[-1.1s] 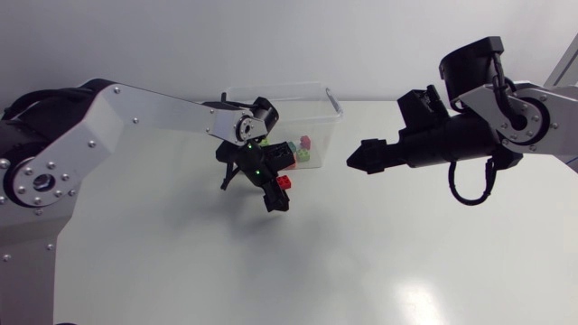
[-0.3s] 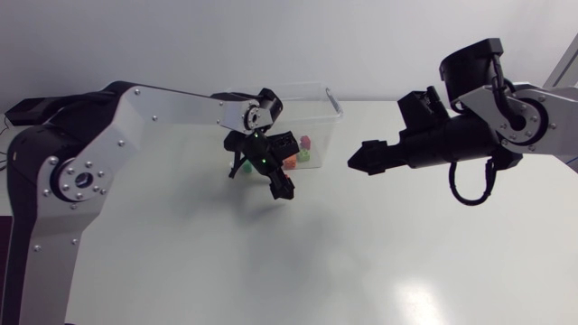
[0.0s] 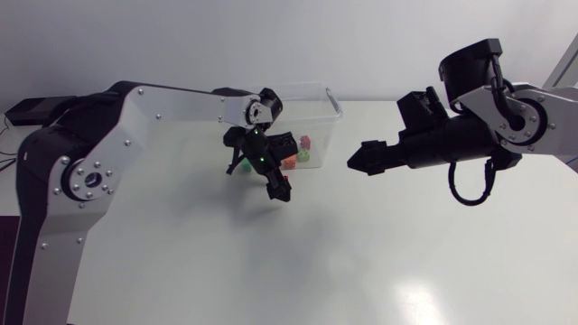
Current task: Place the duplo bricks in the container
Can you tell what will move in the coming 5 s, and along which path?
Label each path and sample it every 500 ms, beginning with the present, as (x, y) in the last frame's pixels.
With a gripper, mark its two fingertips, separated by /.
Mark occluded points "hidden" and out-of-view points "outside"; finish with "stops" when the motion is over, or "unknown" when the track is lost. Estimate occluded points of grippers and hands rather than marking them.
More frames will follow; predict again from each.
red duplo brick: (283, 183) (279, 209) (279, 209) (279, 209) (279, 209) (278, 201) (265, 102) (258, 108) (253, 152) stops
robot's left gripper: (278, 185)/(287, 207) (274, 202)/(280, 230) (272, 201)/(270, 230) (272, 205)/(269, 234) (276, 204)/(273, 229) (272, 215)/(271, 225) (258, 93)/(263, 103) (250, 103)/(261, 114) (190, 42)/(223, 61) (85, 54)/(136, 72) (47, 108)/(105, 124)
robot's right gripper: (346, 165)/(378, 161) (346, 165)/(378, 161) (346, 167)/(378, 163) (346, 168)/(378, 163) (348, 171)/(379, 166) (348, 171)/(379, 166) (349, 170)/(381, 165) (352, 170)/(384, 166) (387, 145)/(424, 143) (453, 151)/(500, 148) (471, 170)/(525, 167)

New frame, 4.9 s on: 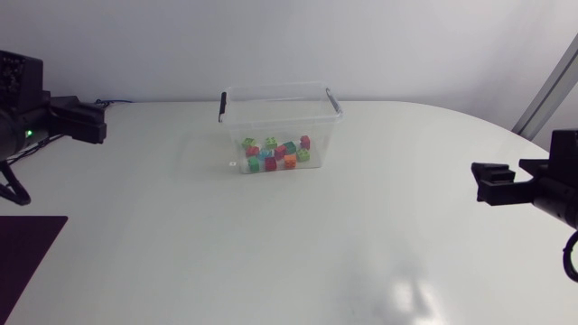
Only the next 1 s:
robot's left gripper: (54, 101)/(110, 117) (37, 134)/(97, 149) (42, 167)/(102, 179)
robot's right gripper: (468, 167)/(520, 164) (478, 182)/(535, 179) (474, 194)/(532, 190)

